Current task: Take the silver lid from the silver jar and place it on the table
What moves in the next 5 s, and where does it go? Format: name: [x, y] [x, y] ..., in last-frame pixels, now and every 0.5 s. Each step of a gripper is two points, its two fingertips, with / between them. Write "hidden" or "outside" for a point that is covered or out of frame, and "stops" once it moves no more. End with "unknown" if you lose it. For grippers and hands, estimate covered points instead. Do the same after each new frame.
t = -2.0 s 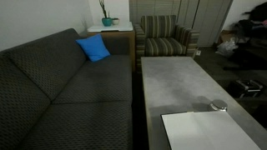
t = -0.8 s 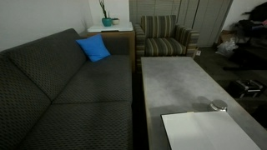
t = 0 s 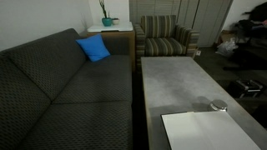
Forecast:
gripper: outside outside outside outside outside outside outside outside outside [264, 76]/[245, 78] [258, 82]/[239, 85]

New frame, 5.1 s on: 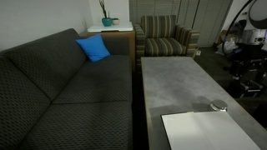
silver lid: [219, 105] [219, 105] [219, 105] [219, 105] [219, 105] [219, 105] [219, 105] [220, 104] [219, 102] [228, 107] [237, 111]
gripper: [256, 81]/[237, 84] [235, 82]/[219, 84] [222, 89]/[208, 89] [219, 97]/[204, 98] [219, 99]/[204, 100] [223, 102]/[207, 102] [227, 105]/[211, 105] [226, 105]/[214, 105] [225, 103]/[213, 103] [219, 94]/[208, 94] [233, 106]/[221, 105]

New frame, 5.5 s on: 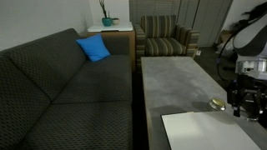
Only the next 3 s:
silver lid: [246, 115] [248, 116] [247, 117] [243, 119] [239, 120] stops
silver jar: [217, 106] [217, 106] [216, 106] [215, 105] [214, 105] [212, 103] [212, 102]
gripper: [254, 119]/[238, 116] [265, 119]/[247, 117] [254, 123]/[238, 121] [250, 125]/[235, 123] [248, 120]/[230, 118] [247, 117]/[227, 114] [242, 105]/[223, 103]

